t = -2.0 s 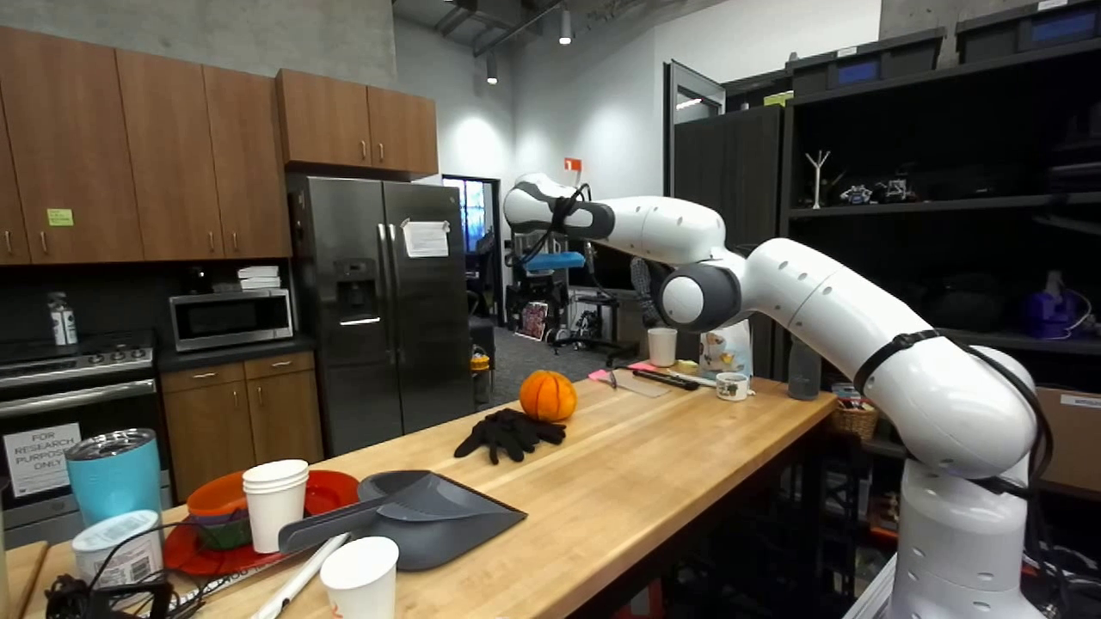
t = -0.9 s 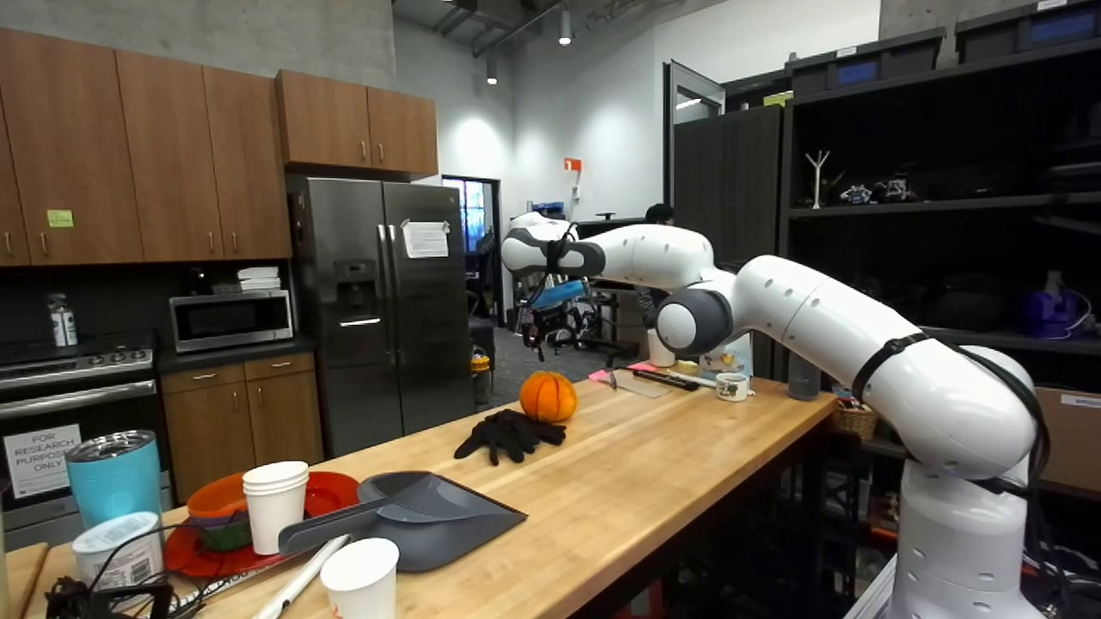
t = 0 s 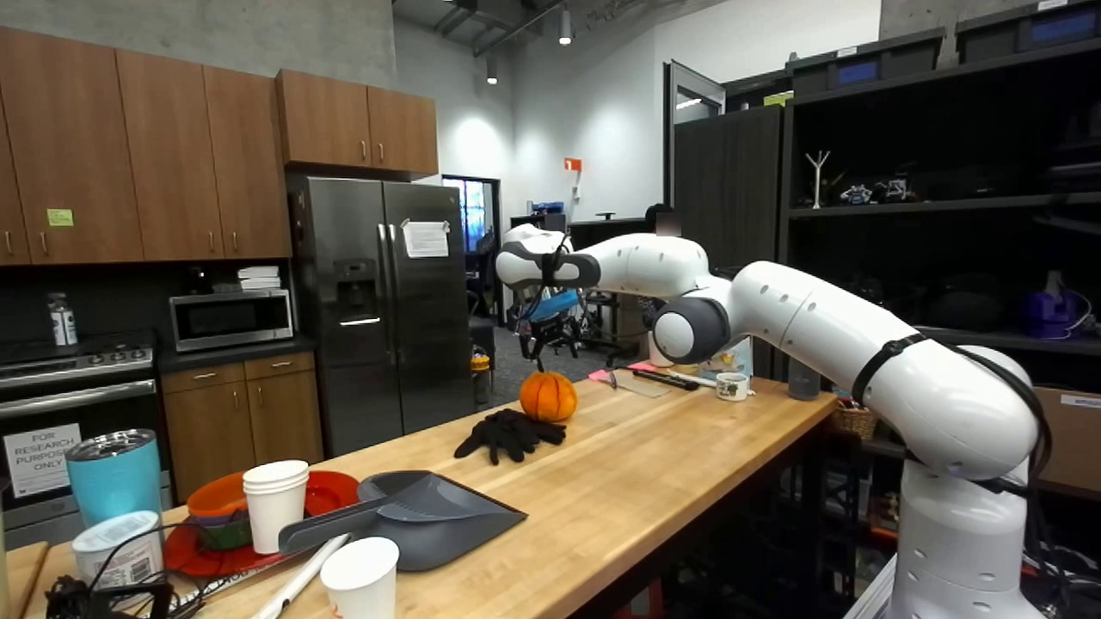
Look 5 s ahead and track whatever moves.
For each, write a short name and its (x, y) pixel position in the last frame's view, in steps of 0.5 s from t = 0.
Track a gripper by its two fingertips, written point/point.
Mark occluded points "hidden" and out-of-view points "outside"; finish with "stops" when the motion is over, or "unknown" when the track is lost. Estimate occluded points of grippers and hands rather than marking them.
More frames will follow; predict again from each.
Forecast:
orange plush pumpkin: (549, 397) (549, 397) (549, 398) (550, 400) (550, 401) (552, 397) (553, 378) (562, 344) (576, 325) (581, 324) (573, 321)
gripper: (575, 358)/(544, 370) (568, 363)/(536, 372) (571, 372)/(540, 381) (572, 382)/(546, 390) (563, 387)/(555, 390) (561, 386)/(557, 387) (558, 368)/(555, 370) (568, 329)/(564, 331) (583, 307)/(579, 309) stops

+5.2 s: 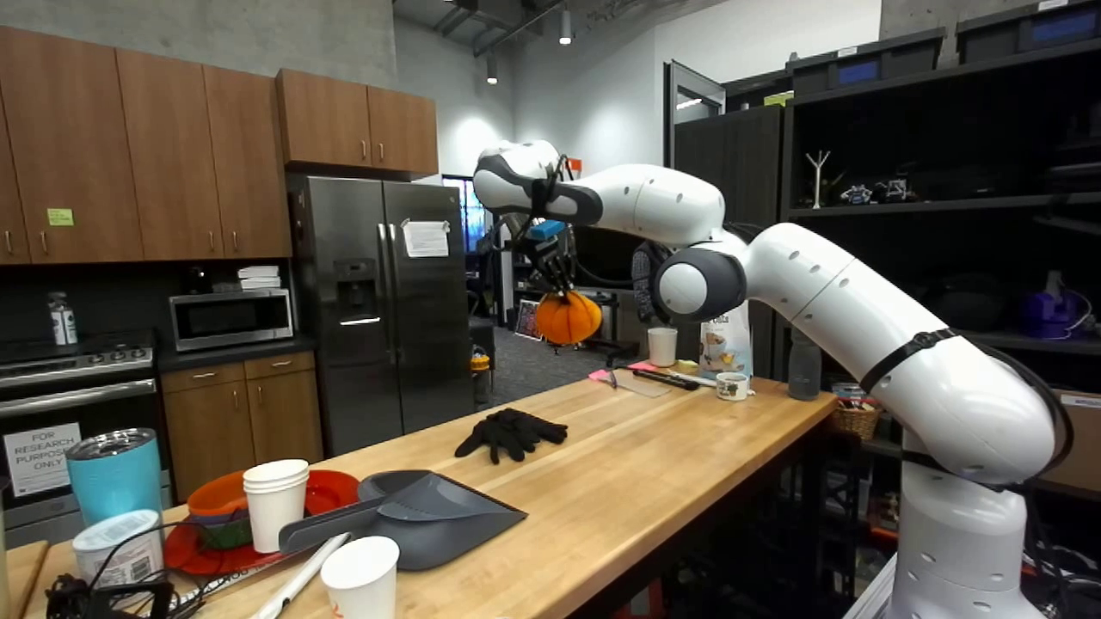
orange plush pumpkin: (568, 318) (542, 291) (507, 265) (488, 243) (478, 212) (471, 183) (471, 161) (487, 150) (520, 175) (556, 215) (574, 260)
gripper: (574, 302)/(571, 304) (549, 275)/(548, 278) (513, 248)/(512, 251) (495, 228)/(494, 231) (489, 198)/(490, 202) (478, 163)/(478, 168) (485, 148)/(483, 152) (505, 141)/(501, 143) (533, 155)/(528, 154) (577, 211)/(574, 210) (601, 266)/(598, 266)

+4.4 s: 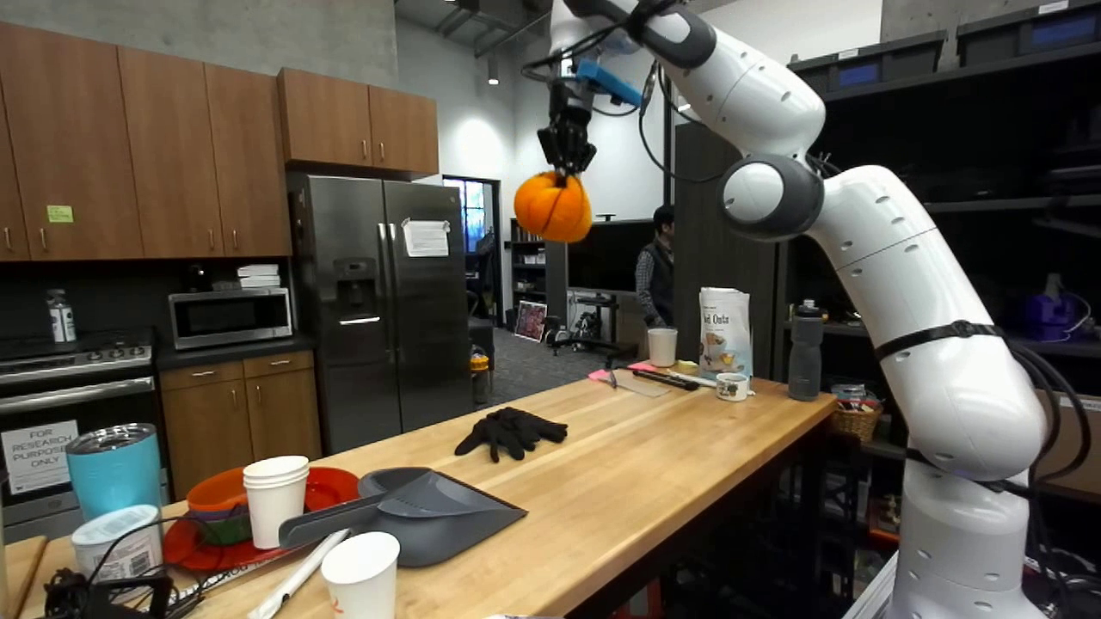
orange plush pumpkin: (552, 206) (571, 251) (586, 292) (578, 307) (571, 331) (561, 349) (542, 355) (517, 364) (501, 381) (490, 394) (484, 411)
gripper: (568, 197)/(564, 196) (601, 258)/(598, 258) (593, 279)/(590, 279) (584, 292)/(582, 292) (574, 319)/(572, 319) (562, 335)/(562, 336) (546, 339)/(546, 340) (520, 344)/(520, 346) (510, 365)/(510, 366) (493, 375)/(494, 376) (488, 392)/(489, 393)

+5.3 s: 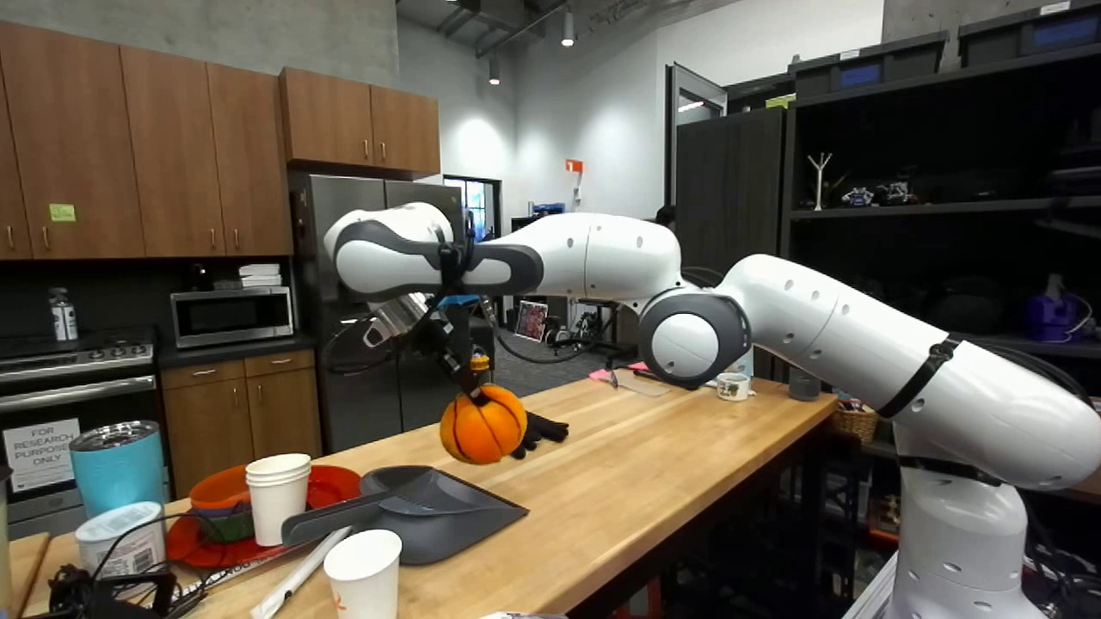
orange plush pumpkin: (483, 425) (480, 441) (473, 443) (462, 441) (458, 445) (451, 452) (454, 473) stops
gripper: (486, 405)/(487, 406) (482, 420)/(483, 422) (475, 422)/(477, 424) (464, 421)/(467, 422) (460, 425)/(463, 426) (451, 430)/(454, 431) (441, 426)/(453, 428) (431, 409)/(455, 415) (433, 377)/(453, 390) (457, 345)/(468, 361) (495, 342)/(499, 356)

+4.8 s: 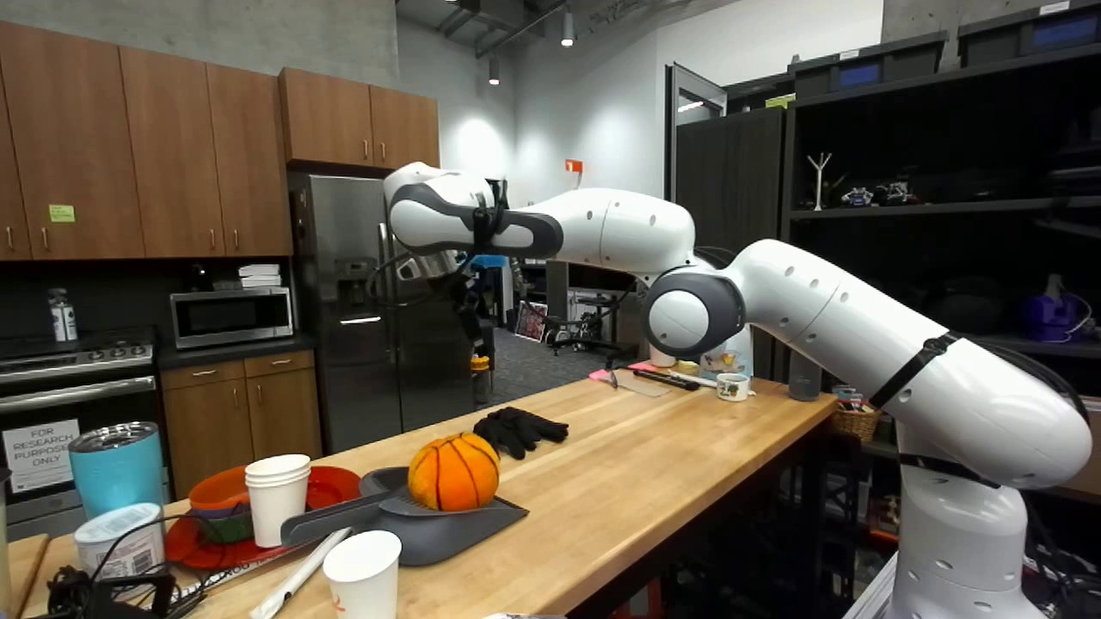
gripper: (480, 341)/(486, 356) (512, 348)/(514, 359) (528, 367)/(527, 375) (538, 383)/(534, 390) (536, 405)/(535, 408) (527, 421)/(527, 421) (525, 424)/(525, 424) (532, 426)/(532, 426) (527, 439)/(527, 439) (514, 452)/(514, 452) (507, 458)/(507, 458)

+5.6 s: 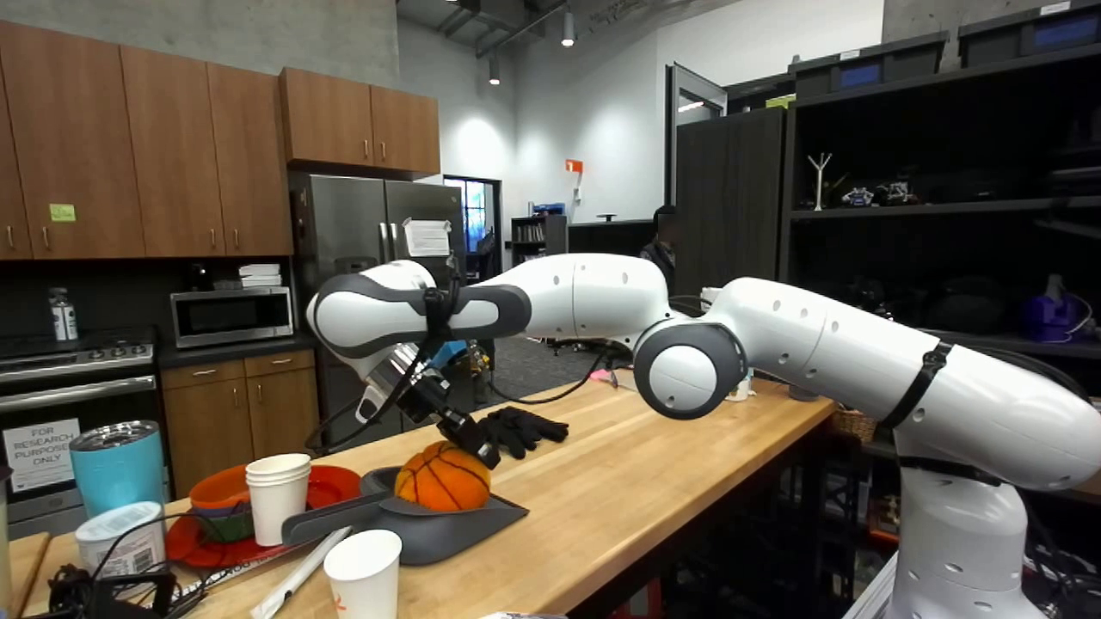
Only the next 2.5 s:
orange plush pumpkin: (442, 483) (427, 498) stops
gripper: (498, 466)/(498, 466) (479, 483)/(480, 483) (454, 481)/(455, 481) (452, 417)/(453, 417) (458, 355)/(458, 355) (492, 316)/(491, 316)

